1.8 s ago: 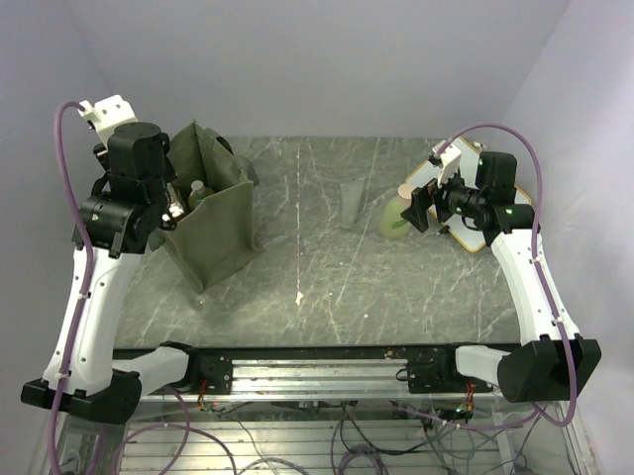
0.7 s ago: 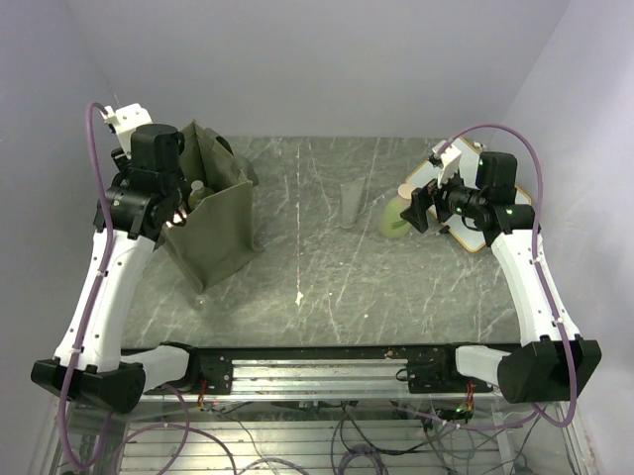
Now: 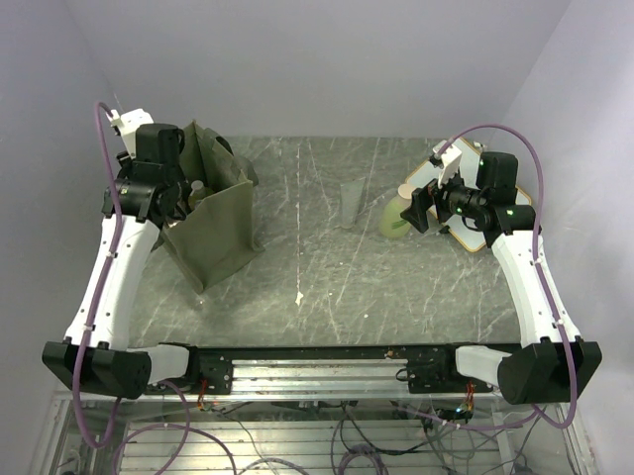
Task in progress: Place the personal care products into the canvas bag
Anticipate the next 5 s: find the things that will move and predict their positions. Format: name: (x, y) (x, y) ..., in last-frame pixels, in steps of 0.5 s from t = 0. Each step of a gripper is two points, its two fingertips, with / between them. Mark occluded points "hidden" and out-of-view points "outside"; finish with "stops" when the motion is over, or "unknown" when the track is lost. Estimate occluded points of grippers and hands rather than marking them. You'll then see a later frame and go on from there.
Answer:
robot's left gripper: (147, 184)/(168, 175) (148, 185)/(168, 176) (155, 193)/(174, 184) (162, 202)/(180, 194) (166, 206)/(184, 198) (173, 213)/(191, 206) (179, 217)/(197, 211) (181, 220)/(198, 214) (181, 220)/(199, 213) (180, 215)/(206, 204) (175, 203)/(207, 191)

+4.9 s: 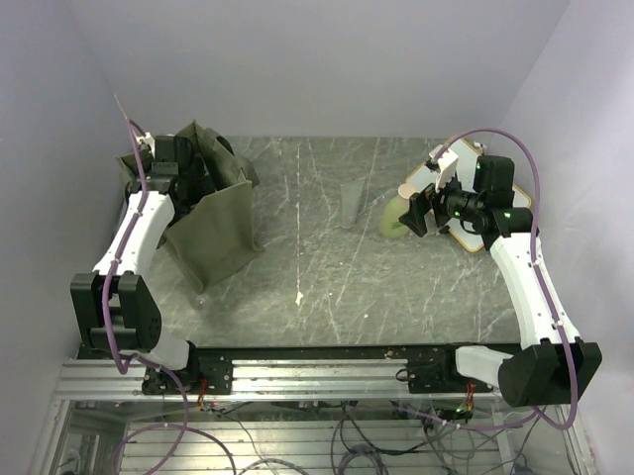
green pump bottle: (397, 214) (397, 214) (397, 214) (397, 214) (397, 214) (397, 214) (397, 214) (397, 214) (397, 215) (395, 219) (386, 223)
robot's left gripper: (176, 206)/(208, 194) (170, 192)/(203, 180) (159, 179)/(194, 165) (166, 155)/(202, 150) (196, 153)/(230, 165) (207, 166)/(236, 187) (225, 181)/(251, 205) (237, 187)/(259, 209) (253, 196)/(259, 203) (268, 197)/(268, 197) (269, 197)/(269, 197)
robot's right gripper: (400, 218)/(424, 196) (400, 218)/(424, 196) (400, 218)/(424, 196) (403, 215)/(429, 193) (404, 208)/(427, 184) (400, 211)/(419, 186) (397, 212)/(410, 192) (399, 206)/(407, 194) (398, 205)/(407, 194) (397, 208)/(407, 198) (390, 211)/(399, 200)

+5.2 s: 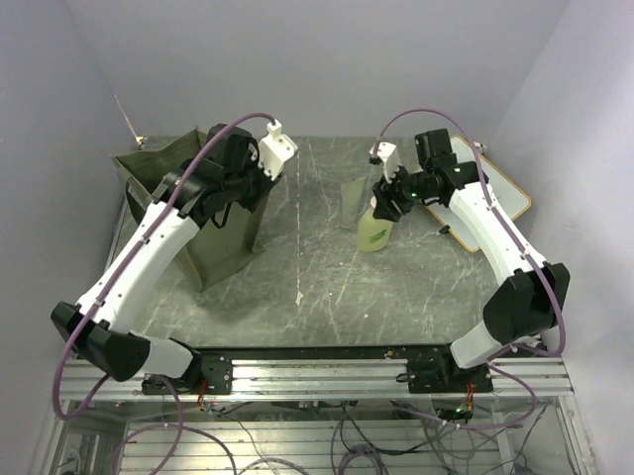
green pump bottle: (375, 226) (336, 252) (306, 271) (306, 271) (306, 271) (306, 271) (306, 271) (303, 264) (284, 223) (224, 187) (189, 180)
robot's left gripper: (264, 188)/(270, 195) (246, 176)/(268, 197) (217, 170)/(249, 193) (231, 181)/(260, 205) (270, 192)/(290, 222) (301, 242)/(311, 274) (308, 249)/(314, 266) (304, 249)/(309, 267) (289, 200)/(298, 222) (208, 128)/(230, 143) (173, 119)/(199, 128)
robot's right gripper: (374, 214)/(382, 201) (320, 243)/(322, 227) (304, 261)/(305, 245) (299, 264)/(301, 230) (345, 224)/(356, 193) (385, 228)/(403, 203) (392, 229)/(410, 204) (394, 228)/(412, 203) (400, 227)/(420, 204) stops

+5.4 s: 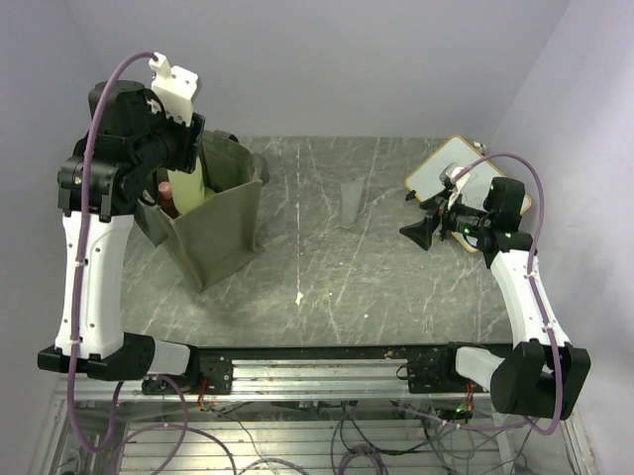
green pump bottle: (186, 182) (187, 198) (190, 205) (194, 205) (198, 205) (203, 207) (203, 207) (198, 201) (190, 199) stops
robot's left gripper: (176, 136)/(200, 146) (176, 163)/(199, 175) (181, 187)/(203, 196) (183, 197)/(204, 206) (189, 196)/(210, 205) (200, 187)/(220, 195) (203, 188)/(223, 195) (190, 172)/(211, 180) (179, 169)/(202, 174) (167, 174)/(190, 176) (172, 174)/(194, 176)
robot's right gripper: (401, 228)/(419, 204) (401, 228)/(419, 204) (400, 229)/(419, 205) (400, 230)/(417, 206) (399, 230)/(417, 207) (399, 231)/(417, 207) (399, 231)/(416, 207) (374, 225)/(388, 195) (277, 210)/(277, 170) (236, 215)/(232, 179) (231, 206)/(230, 203)

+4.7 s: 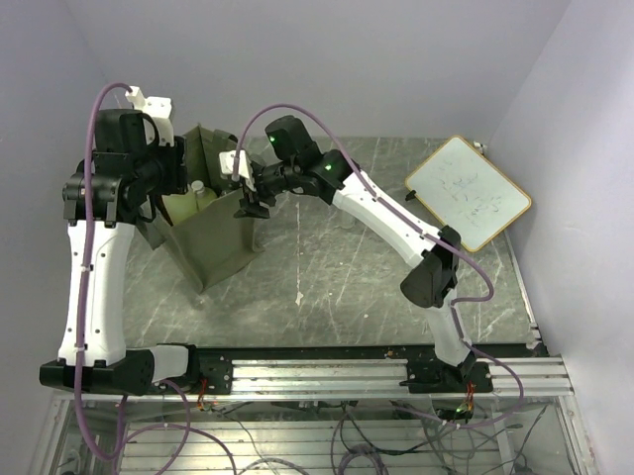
green pump bottle: (179, 201) (191, 199) (200, 196) (208, 194) (196, 190) (190, 190) (183, 189) (170, 187) (168, 196) (167, 203) (156, 198)
robot's left gripper: (165, 174)/(188, 176) (179, 174)/(201, 177) (201, 165)/(220, 170) (205, 163)/(224, 168) (173, 145)/(196, 149) (180, 158)/(202, 161) (175, 155)/(197, 159) (159, 164)/(183, 170) (162, 177)/(184, 184) (160, 180)/(182, 188) (145, 165)/(169, 174)
robot's right gripper: (234, 216)/(229, 192) (230, 205)/(230, 204) stops

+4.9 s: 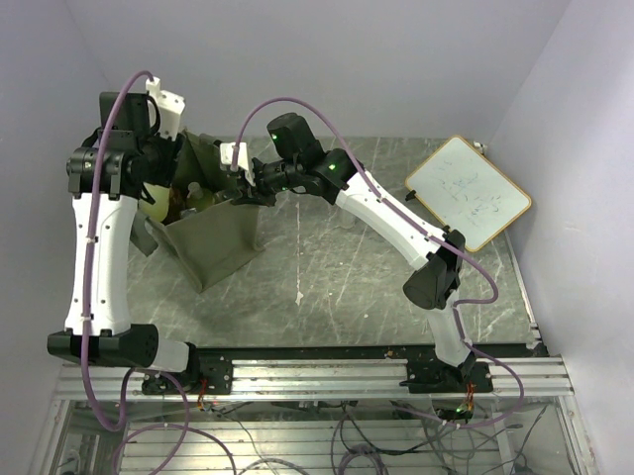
green pump bottle: (155, 197) (165, 207) (168, 211) (156, 212) (161, 217) hidden hidden hidden hidden (170, 225) (170, 225)
robot's left gripper: (145, 164)/(168, 172) (156, 189)/(177, 197) (154, 195)/(175, 201) (141, 198)/(162, 200) (149, 206)/(169, 208) (157, 209)/(176, 213) (162, 211)/(180, 216) (162, 211)/(180, 216) (161, 211)/(180, 216) (156, 203)/(179, 209) (143, 179)/(168, 185)

